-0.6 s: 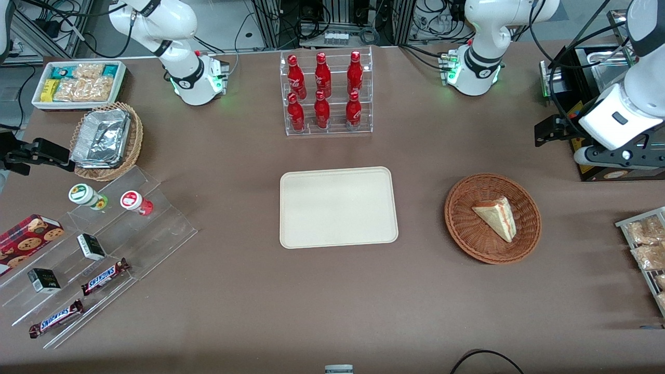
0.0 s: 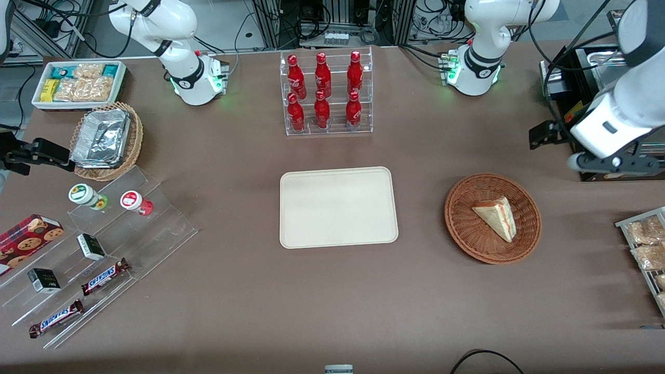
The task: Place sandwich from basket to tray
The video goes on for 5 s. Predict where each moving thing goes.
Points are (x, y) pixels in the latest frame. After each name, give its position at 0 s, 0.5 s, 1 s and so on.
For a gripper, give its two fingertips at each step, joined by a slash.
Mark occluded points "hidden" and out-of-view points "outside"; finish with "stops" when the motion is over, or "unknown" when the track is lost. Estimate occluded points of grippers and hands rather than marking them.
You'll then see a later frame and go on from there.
triangular sandwich: (498, 217) (498, 217) (498, 217) (498, 217) (498, 217) (497, 217) (487, 214) (476, 211) (462, 207) (413, 203) (369, 205)
gripper: (533, 146)/(574, 148) (506, 187)/(541, 187) (493, 207)/(524, 201) (494, 213)/(519, 197) (491, 215)/(513, 199) (490, 217)/(511, 201) (490, 217)/(506, 204) (493, 208)/(499, 202) (460, 196)/(465, 193) (410, 187)/(415, 186) (365, 191)/(370, 191)

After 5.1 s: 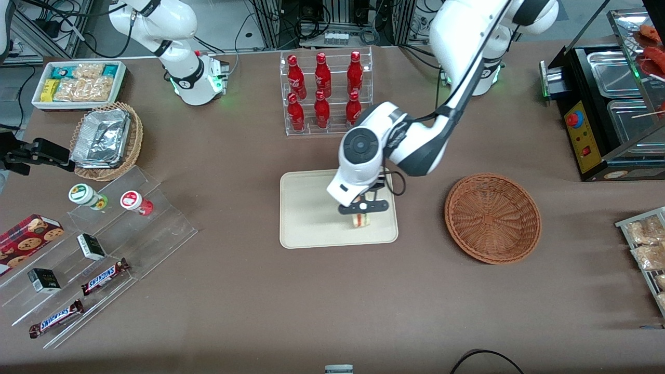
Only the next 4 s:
triangular sandwich: (359, 206) (350, 207) (341, 208) (335, 209) stops
gripper: (358, 193)/(362, 192) (339, 198)/(344, 197) (333, 199)/(338, 198) (333, 199)/(338, 199) (326, 200)/(341, 199) (318, 198)/(348, 195) (352, 193)/(385, 192) (414, 195)/(450, 196) (471, 177)/(509, 180)

